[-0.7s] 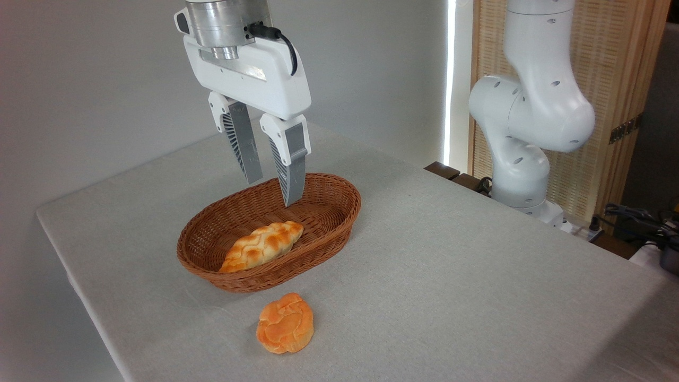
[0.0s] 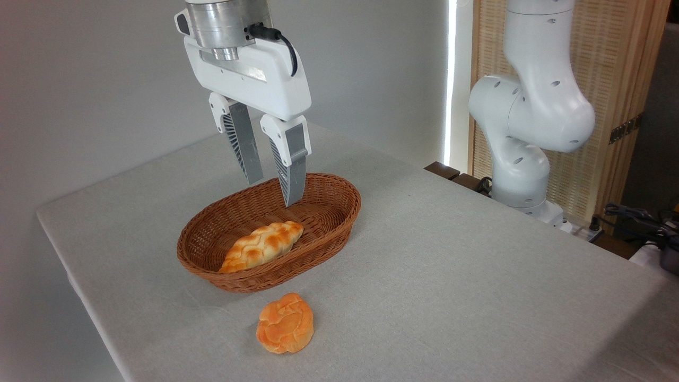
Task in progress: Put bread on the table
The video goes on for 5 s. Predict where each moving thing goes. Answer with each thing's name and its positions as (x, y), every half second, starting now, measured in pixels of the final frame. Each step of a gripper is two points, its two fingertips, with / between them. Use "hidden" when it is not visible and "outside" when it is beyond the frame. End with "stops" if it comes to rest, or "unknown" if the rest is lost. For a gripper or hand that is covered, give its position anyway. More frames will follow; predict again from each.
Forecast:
long braided bread: (261, 248) (261, 248) (261, 248) (259, 246) (256, 243) (258, 246) (256, 244) (247, 233) (282, 219) (337, 224) (387, 258)
robot gripper: (256, 180)/(293, 203) (257, 201)/(289, 222) (259, 222)/(284, 241) (259, 234)/(281, 252) (259, 238)/(277, 255) (262, 242)/(274, 253) (261, 239)/(271, 249) (252, 224)/(263, 233) (286, 209)/(297, 218) (340, 214)/(351, 224) (389, 249)/(402, 260)

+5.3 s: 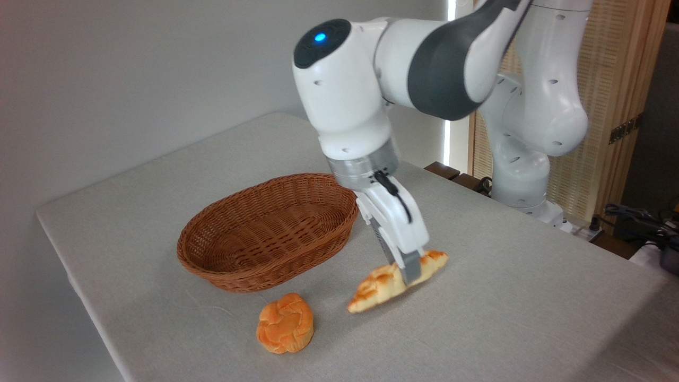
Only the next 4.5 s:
long braided bread: (397, 280) (403, 289) (408, 298) stops
robot gripper: (399, 271)/(413, 281) (360, 231)/(383, 250) (320, 192)/(353, 219) (274, 166)/(308, 194) (282, 172)/(318, 196) (267, 177)/(301, 203) (266, 179)/(300, 206) (275, 179)/(309, 204) (268, 179)/(302, 205) (267, 178)/(303, 204)

